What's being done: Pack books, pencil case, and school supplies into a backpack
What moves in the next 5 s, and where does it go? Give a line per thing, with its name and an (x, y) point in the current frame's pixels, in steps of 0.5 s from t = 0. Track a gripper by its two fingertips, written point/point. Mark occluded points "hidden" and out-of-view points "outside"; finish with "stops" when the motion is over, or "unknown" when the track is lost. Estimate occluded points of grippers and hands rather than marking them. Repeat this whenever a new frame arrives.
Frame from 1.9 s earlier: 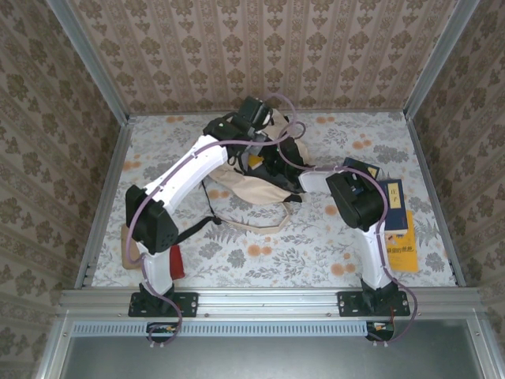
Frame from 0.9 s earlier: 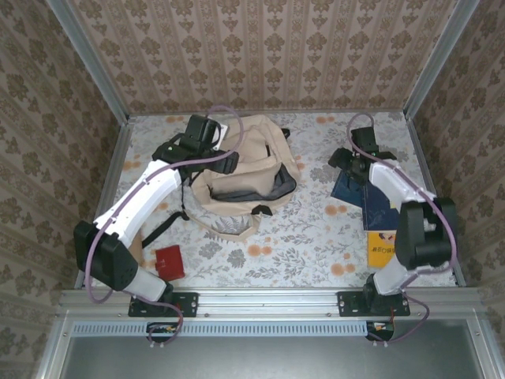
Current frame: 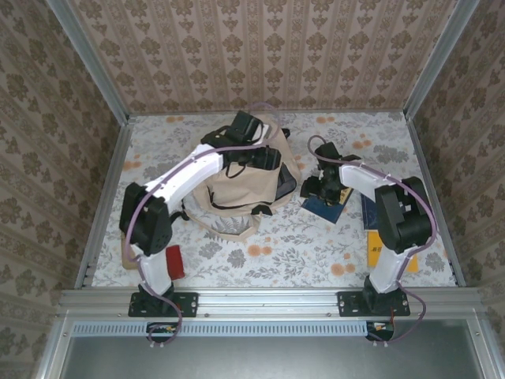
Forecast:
teal-blue book with yellow label: (328, 197) (328, 196) (328, 196) (326, 194) (322, 189) (309, 174) (295, 159) (287, 148) (277, 132) (275, 120) (281, 127)
robot's left gripper: (260, 157)/(278, 160) (304, 177)/(311, 179) (313, 194)/(313, 194) (313, 194)/(313, 194) (298, 184)/(307, 185) (274, 153)/(289, 147) (285, 152)/(296, 144) (287, 148)/(291, 144) (274, 127)/(275, 126) (274, 116)/(275, 114) (266, 124)/(269, 115)
robot's right gripper: (306, 195)/(324, 199) (334, 195)/(349, 201) (333, 200)/(345, 206) (338, 196)/(342, 198) (340, 186)/(340, 186) (317, 156)/(317, 156) (307, 147)/(307, 148) (305, 149)/(306, 149) (298, 149)/(308, 163) (280, 133)/(280, 150) (286, 136)/(286, 138)

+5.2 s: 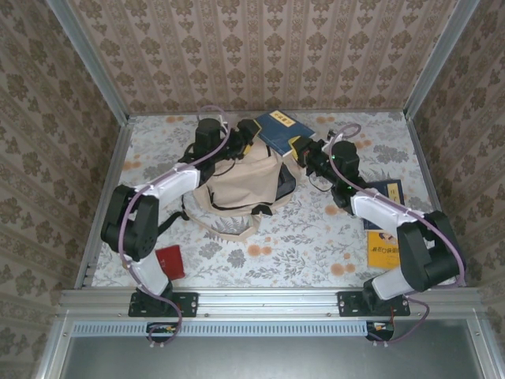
teal-blue book with yellow label: (282, 133) (316, 147) (320, 157) (323, 166) (325, 172) hidden hidden (256, 163) (255, 160) hidden hidden
navy book with yellow label: (383, 206) (383, 206) (383, 206) (383, 206) (383, 206) (383, 206) (383, 206) (383, 206) (383, 206) (383, 206) (358, 201)
robot's left gripper: (253, 140)/(260, 126) (239, 172)/(258, 174) (255, 188)/(272, 198) (262, 187)/(264, 188) (260, 140)/(260, 140) (266, 136)/(266, 136) (259, 131)/(260, 131) (254, 129)/(254, 129) (242, 137)/(242, 137) (221, 155)/(242, 154) (234, 157)/(255, 157)
robot's right gripper: (292, 139)/(292, 141) (324, 154)/(326, 156) (334, 169)/(336, 170) (336, 170)/(338, 172) (323, 182)/(324, 183) (291, 181)/(293, 182) (263, 159)/(265, 161) (254, 160)/(265, 170) (293, 171)/(308, 181) (356, 177)/(378, 192) (344, 183)/(364, 196)

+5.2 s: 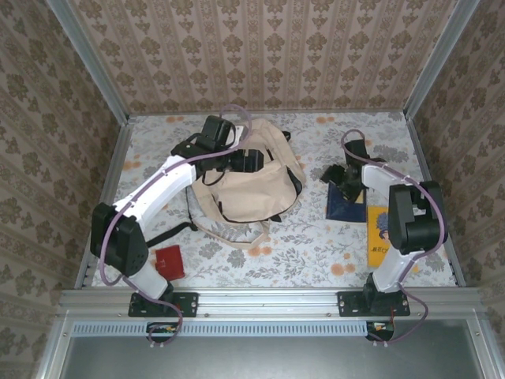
navy book with yellow label: (347, 199) (343, 198) (339, 198) (336, 196) (333, 195) (331, 194) (331, 195) (331, 195) (331, 195) (334, 193) (336, 191)
robot's left gripper: (240, 160)/(261, 160) (249, 161)/(271, 162) (253, 163)/(275, 163) (254, 162)/(275, 162) (254, 162)/(276, 162) (255, 160)/(275, 158) (305, 173)/(318, 174) (324, 200)/(324, 200) (321, 200)/(321, 200) (321, 199)/(321, 199) (307, 186)/(318, 185)
robot's right gripper: (325, 180)/(343, 193) (345, 181)/(364, 192) (341, 192)/(357, 199) (342, 193)/(362, 202) (348, 197)/(353, 199) (350, 178)/(351, 178) (342, 190)/(356, 197) (339, 197)/(350, 203) (344, 197)/(345, 198) (332, 193)/(336, 195) (337, 183)/(338, 184)

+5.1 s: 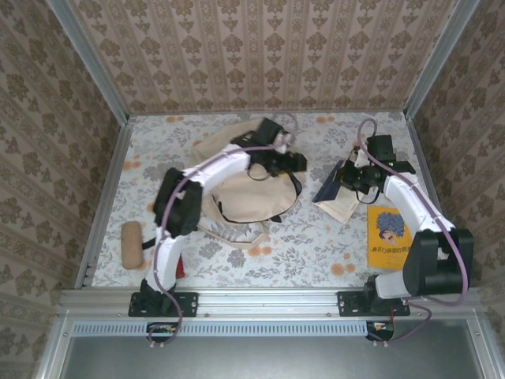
navy book with yellow label: (336, 190) (315, 179) (294, 167) (273, 156) (270, 145) (267, 134) (277, 136) (303, 146) (331, 162) (341, 168) (320, 175)
robot's left gripper: (293, 171)/(307, 168) (270, 164)/(283, 153) (272, 150)/(276, 139) (262, 144)/(264, 138) (258, 134)/(258, 133) (253, 120)/(254, 119) (252, 128)/(252, 123) (246, 163)/(263, 156) (265, 193)/(283, 202) (269, 196)/(273, 198) (253, 147)/(253, 147)
robot's right gripper: (335, 177)/(336, 177) (289, 160)/(289, 160) (280, 160)/(280, 161) (283, 158)/(284, 159) (292, 155)/(305, 164) (270, 140)/(274, 159) (273, 140)/(274, 144) (307, 153)/(308, 154) (342, 171)/(344, 173) (342, 174)/(344, 175) (327, 181)/(329, 182)

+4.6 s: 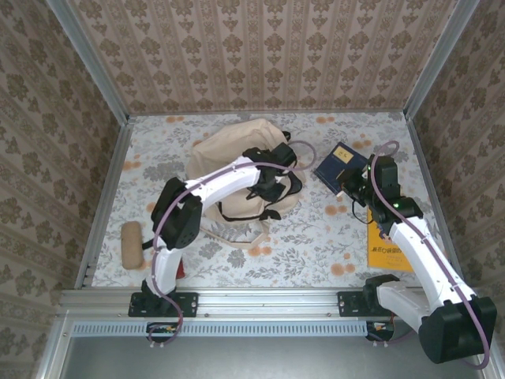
navy book with yellow label: (341, 168) (315, 177) (273, 178) hidden hidden (249, 157) hidden hidden hidden hidden hidden
yellow book with illustrated cover: (391, 238) (391, 238) (391, 238) (391, 238) (391, 238) (391, 238) (391, 237) (377, 228) (347, 213) (341, 212) (334, 211)
robot's left gripper: (269, 193)/(269, 193) (255, 142)/(255, 142) (262, 140)/(262, 140) (259, 136)/(259, 136) (254, 133)/(254, 133) (250, 145)/(250, 145) (239, 166)/(251, 167) (241, 165)/(260, 166) (275, 178)/(292, 179) (315, 201)/(326, 202) (312, 202)/(323, 203)
robot's right gripper: (342, 174)/(344, 175) (317, 183)/(319, 184) (277, 180)/(279, 182) (250, 157)/(251, 159) (251, 161)/(261, 173) (301, 169)/(317, 183) (375, 193)/(393, 213) (359, 207)/(376, 226) (329, 190)/(345, 206) (350, 200)/(370, 216) (336, 209)/(351, 222)

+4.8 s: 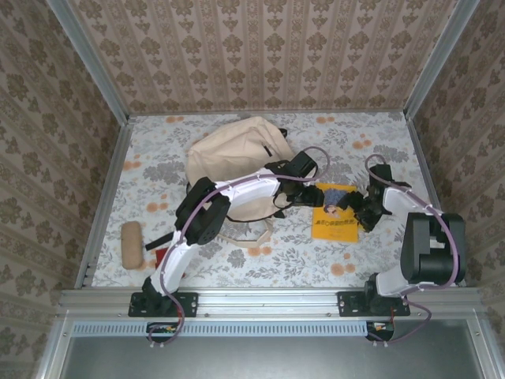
yellow book with illustrated cover: (335, 212) (332, 211) (329, 211) (323, 205) (302, 182) (281, 159) (276, 152) (270, 140) (275, 133) (277, 126) (291, 137)
robot's left gripper: (312, 203)/(323, 203) (312, 203)/(320, 203) (311, 203)/(317, 203) (310, 201)/(318, 201) (274, 153)/(292, 145) (267, 160)/(279, 149) (264, 148)/(266, 141) (259, 134)/(260, 132) (267, 120)/(267, 117) (264, 118)/(265, 115) (249, 143)/(256, 130)
robot's right gripper: (340, 208)/(356, 222) (339, 210)/(354, 222) (336, 213)/(347, 218) (343, 209)/(343, 209) (329, 171)/(330, 171) (297, 153)/(297, 153) (296, 150)/(296, 151) (299, 144)/(310, 157) (277, 140)/(278, 161) (288, 134)/(286, 145) (297, 148)/(297, 151)

